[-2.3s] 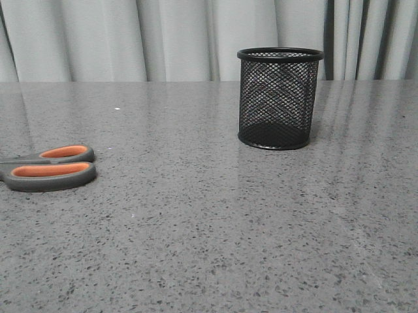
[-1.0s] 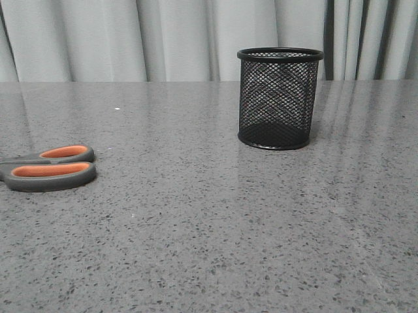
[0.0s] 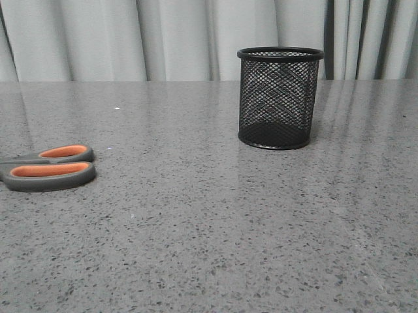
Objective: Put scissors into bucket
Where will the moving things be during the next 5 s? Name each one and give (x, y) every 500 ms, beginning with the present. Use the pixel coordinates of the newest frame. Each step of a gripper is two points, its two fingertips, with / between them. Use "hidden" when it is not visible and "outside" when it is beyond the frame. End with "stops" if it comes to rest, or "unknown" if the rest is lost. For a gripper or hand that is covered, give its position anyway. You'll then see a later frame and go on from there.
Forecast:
grey and orange scissors: (42, 169) (42, 169) (42, 169) (42, 169) (42, 169) (42, 169) (42, 169) (42, 169) (42, 169) (42, 169) (46, 144)

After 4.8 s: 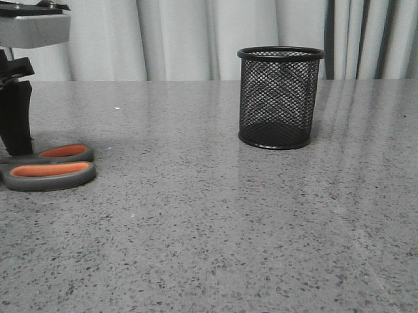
grey and orange scissors: (42, 169) (52, 107) (61, 46) hidden hidden hidden hidden hidden hidden hidden (308, 9)
robot's left gripper: outside outside (3, 101)/outside outside outside outside outside outside outside outside outside

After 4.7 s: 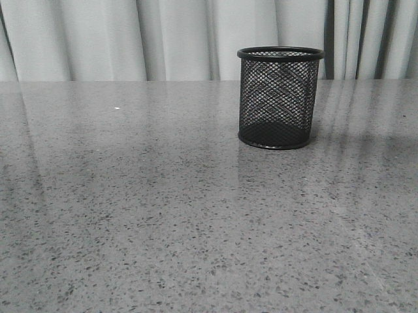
grey and orange scissors: hidden (308, 9) (319, 21) (323, 43) stops

